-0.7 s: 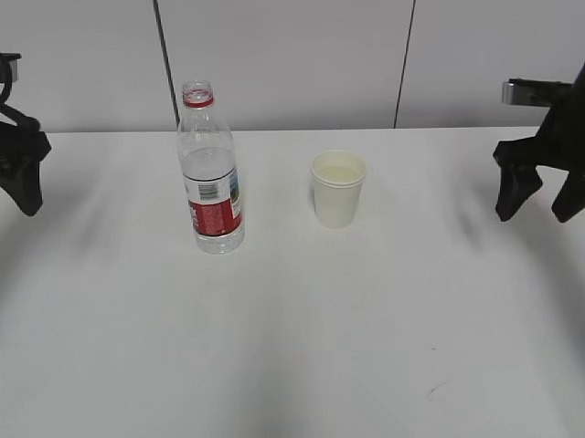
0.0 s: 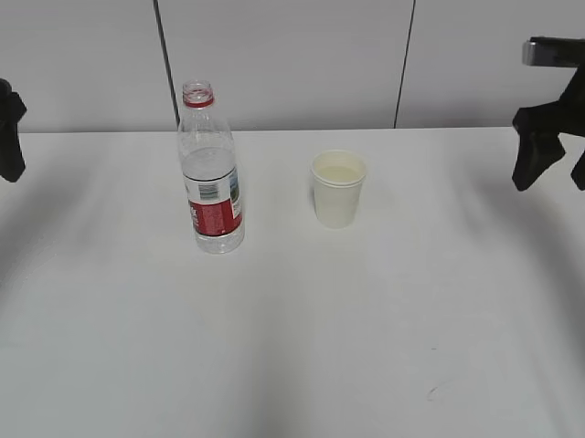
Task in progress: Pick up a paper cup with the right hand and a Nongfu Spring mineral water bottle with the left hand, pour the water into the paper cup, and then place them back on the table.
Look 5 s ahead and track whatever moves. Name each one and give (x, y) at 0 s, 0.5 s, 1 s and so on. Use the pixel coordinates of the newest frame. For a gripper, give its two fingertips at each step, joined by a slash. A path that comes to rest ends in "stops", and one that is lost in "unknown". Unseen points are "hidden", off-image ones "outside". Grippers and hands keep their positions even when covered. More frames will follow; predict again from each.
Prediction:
robot's left gripper: outside/(3, 166) outside outside outside outside outside outside stops
robot's right gripper: (522, 182)/(573, 182) (548, 201)/outside (582, 240)/outside outside outside outside outside outside outside outside outside

